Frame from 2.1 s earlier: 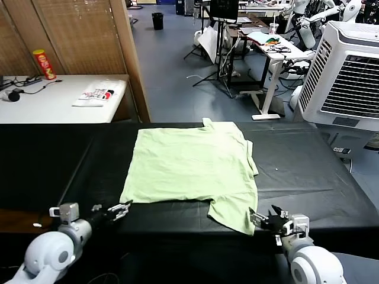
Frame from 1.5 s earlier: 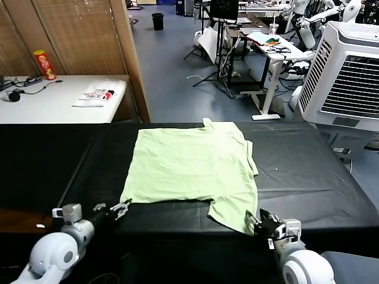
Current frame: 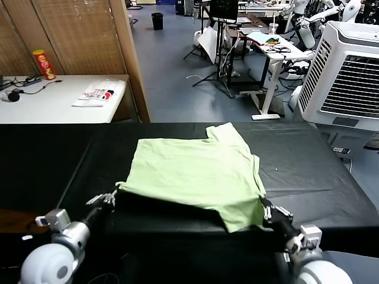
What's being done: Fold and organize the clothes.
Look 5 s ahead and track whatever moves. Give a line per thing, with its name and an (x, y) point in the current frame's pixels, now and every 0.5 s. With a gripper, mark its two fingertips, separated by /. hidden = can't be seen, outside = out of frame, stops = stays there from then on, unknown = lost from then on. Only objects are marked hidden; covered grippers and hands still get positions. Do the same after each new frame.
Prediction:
light green polo shirt: (197, 174) (195, 169) (193, 163) (192, 162) (192, 162) (192, 162) (192, 165) (191, 176) (191, 190) stops
robot's left gripper: (121, 183)/(123, 183) (121, 170)/(123, 169) (124, 167)/(125, 167) (124, 167)/(128, 166) (115, 180)/(135, 179) (121, 186)/(134, 185) (126, 189)/(128, 189) (119, 203)/(120, 203) (117, 225)/(120, 225) (104, 221)/(127, 223) (107, 174)/(128, 173)
robot's right gripper: (259, 183)/(257, 183) (250, 167)/(248, 167) (246, 166)/(245, 166) (253, 170)/(240, 171) (259, 185)/(241, 188) (250, 189)/(243, 190) (252, 195)/(250, 196) (260, 213)/(259, 214) (262, 222)/(258, 222) (275, 211)/(251, 215) (270, 161)/(249, 163)

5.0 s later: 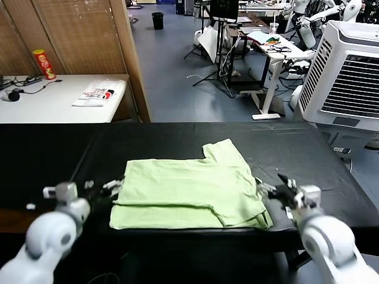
light green polo shirt: (191, 191) (191, 191) (191, 191) (191, 191) (191, 191) (191, 191) (191, 191) (190, 192) (190, 194) (189, 197) (187, 204)
robot's left gripper: (107, 174)/(128, 173) (118, 162)/(136, 160) (123, 164)/(140, 161) (126, 164)/(141, 163) (130, 165)/(139, 164) (135, 164)/(137, 164) (133, 160)/(134, 160) (129, 162)/(131, 162) (121, 166)/(123, 166) (117, 174)/(119, 174) (115, 187)/(117, 187)
robot's right gripper: (270, 161)/(249, 163) (254, 147)/(236, 148) (244, 150)/(227, 151) (242, 151)/(225, 152) (243, 152)/(231, 153) (238, 153)/(236, 154) (240, 144)/(238, 144) (245, 150)/(243, 150) (251, 160)/(250, 160) (252, 168)/(250, 168) (251, 185)/(249, 185)

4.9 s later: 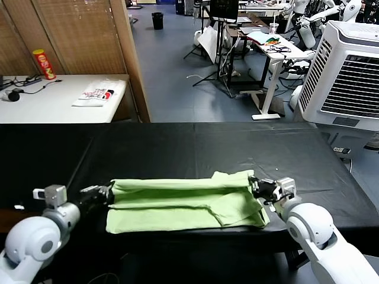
light green polo shirt: (187, 204) (187, 206) (187, 207) (187, 208) (187, 208) (187, 208) (190, 202) (194, 194) (199, 187) stops
robot's left gripper: (115, 185)/(117, 185) (114, 193)/(116, 193) (112, 209)/(114, 209) (99, 208)/(121, 211) (105, 187)/(127, 186) (110, 197)/(130, 194) (124, 192)/(126, 192) (138, 175)/(140, 175) (136, 166)/(143, 166) (124, 176)/(144, 175) (128, 184)/(145, 184)
robot's right gripper: (250, 181)/(249, 182) (251, 190)/(250, 190) (251, 191)/(249, 192) (270, 179)/(249, 184) (266, 172)/(245, 173) (252, 178)/(239, 179) (248, 182)/(246, 182) (254, 167)/(251, 167) (268, 162)/(254, 164) (278, 163)/(257, 164) (278, 162)/(256, 164)

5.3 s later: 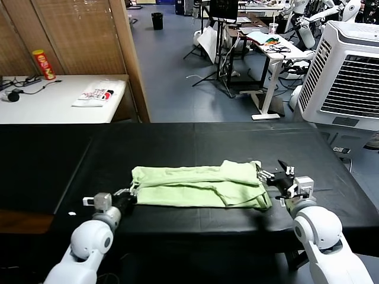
light green polo shirt: (201, 186) (185, 184) (169, 182) (165, 180) (172, 181) (172, 182) (172, 182) (172, 181) (175, 181) (178, 182) (179, 182)
robot's left gripper: (138, 186)/(143, 186) (106, 179)/(108, 179) (98, 168)/(101, 168) (166, 170)/(169, 170) (186, 172)/(188, 172) (183, 170)/(202, 169) (131, 169)/(152, 169) (121, 177)/(142, 175) (131, 176)/(149, 172) (138, 181)/(151, 173) (145, 184)/(155, 175)
robot's right gripper: (278, 161)/(256, 164) (280, 162)/(258, 164) (281, 166)/(258, 168) (290, 173)/(267, 174) (286, 173)/(263, 174) (260, 169)/(239, 172) (206, 158)/(187, 166) (209, 162)/(192, 172) (217, 160)/(198, 169) (226, 148)/(206, 151) (229, 146)/(207, 149)

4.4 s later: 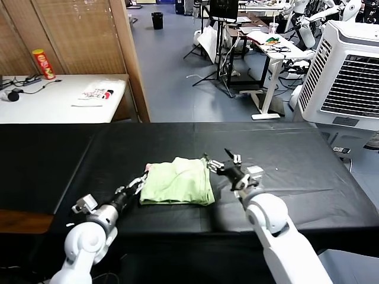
light green polo shirt: (178, 182) (179, 182) (174, 181) (147, 179) (113, 176) (97, 177) (122, 184) (139, 185) (152, 181) (162, 177) (162, 177)
robot's left gripper: (136, 180)/(150, 172) (144, 185)/(155, 175) (152, 179)/(153, 178) (122, 173)/(124, 173) (67, 150)/(70, 150) (114, 165)/(117, 165) (160, 181)/(180, 191) (136, 170)/(159, 179) (126, 176)/(150, 183) (120, 178)/(144, 182) (120, 185)/(144, 188)
robot's right gripper: (225, 149)/(204, 153) (229, 146)/(208, 149) (235, 149)/(213, 152) (247, 159)/(225, 163) (246, 162)/(225, 165) (247, 169)/(226, 172) (230, 175)/(210, 176) (186, 183)/(167, 182) (176, 181)/(174, 181) (199, 160)/(194, 162) (244, 164)/(223, 170)

